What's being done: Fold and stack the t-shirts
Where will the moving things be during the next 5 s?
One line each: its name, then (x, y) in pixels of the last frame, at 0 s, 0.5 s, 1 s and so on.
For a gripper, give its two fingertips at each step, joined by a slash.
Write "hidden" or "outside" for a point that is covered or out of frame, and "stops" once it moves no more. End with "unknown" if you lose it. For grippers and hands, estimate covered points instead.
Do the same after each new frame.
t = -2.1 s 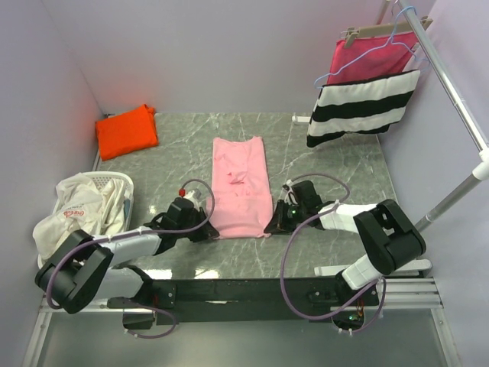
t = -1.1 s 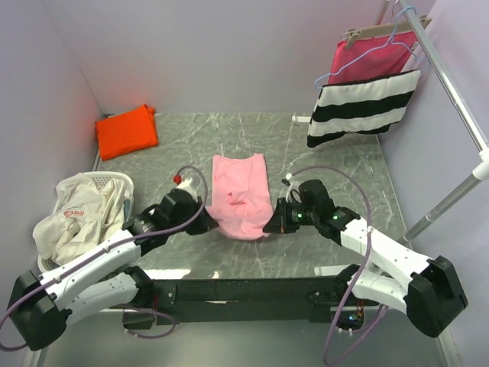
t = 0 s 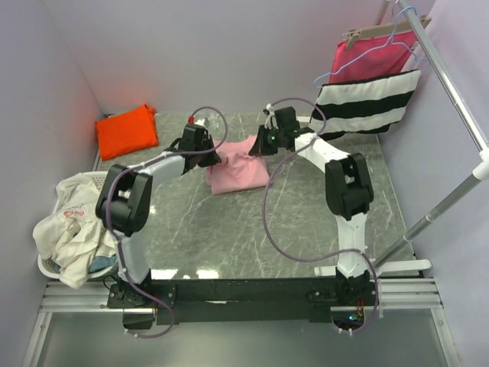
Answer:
pink t-shirt: (238, 166) (235, 155) (235, 155) (235, 155) (235, 158) (237, 174) (243, 211) (244, 216) stops
robot's left gripper: (219, 160)/(219, 160) (195, 140)/(211, 134) (196, 158)/(214, 151) (199, 172)/(217, 166) (208, 167)/(223, 162) (222, 185)/(224, 185) (218, 221)/(224, 220) (198, 219)/(217, 215) (201, 203)/(220, 200) (205, 200)/(222, 198) (218, 200)/(218, 200)
robot's right gripper: (250, 154)/(250, 154) (254, 129)/(265, 130) (259, 150)/(271, 151) (257, 163)/(267, 164) (251, 164)/(261, 166) (257, 182)/(257, 182) (259, 225)/(266, 227) (269, 207)/(281, 207) (259, 192)/(270, 192) (257, 194)/(267, 193) (261, 195)/(261, 195)

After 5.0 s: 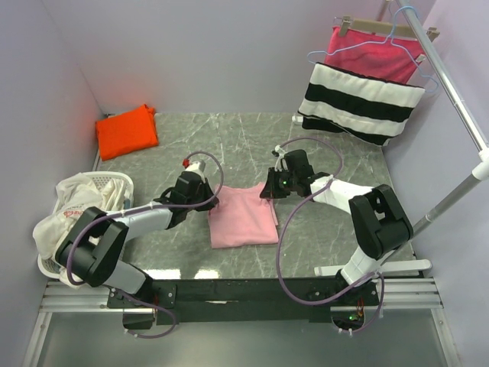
pink t-shirt: (244, 216) (243, 209) (243, 202) (244, 194) stops
robot's left gripper: (218, 200)/(218, 200) (223, 180)/(223, 180) (223, 170)/(223, 170) (211, 163)/(221, 161) (227, 156)/(236, 155) (228, 171)/(236, 170) (227, 169)/(235, 167) (212, 162)/(223, 160) (207, 192)/(218, 191) (223, 195)/(233, 194) (232, 200)/(233, 200)
robot's right gripper: (261, 195)/(261, 195) (267, 187)/(267, 187) (274, 183)/(274, 183) (278, 170)/(290, 172) (259, 178)/(269, 179) (265, 186)/(276, 188) (272, 182)/(283, 185) (269, 187)/(280, 189) (268, 194)/(279, 197) (256, 195)/(265, 199) (253, 194)/(263, 197)

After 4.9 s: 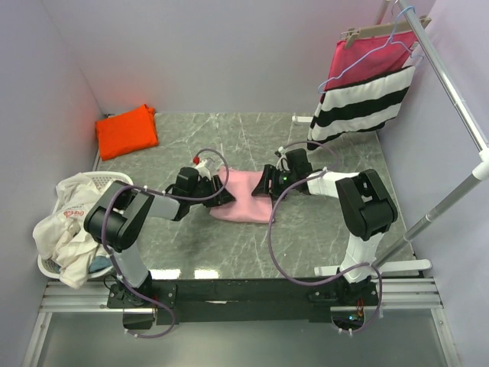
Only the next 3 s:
pink t-shirt: (242, 196) (243, 180) (184, 118) (145, 122) (135, 125) (127, 129) (127, 129)
robot's left gripper: (229, 200)/(235, 199) (234, 177)/(234, 177) (181, 106)/(181, 106) (133, 117)/(133, 117) (111, 122)/(112, 122) (97, 131)/(120, 125) (165, 112)/(191, 112)
robot's right gripper: (252, 195)/(262, 198) (269, 192)/(282, 194) (270, 195)/(284, 196) (265, 195)/(278, 197) (260, 193)/(272, 195) (259, 192)/(271, 194) (263, 191)/(277, 191)

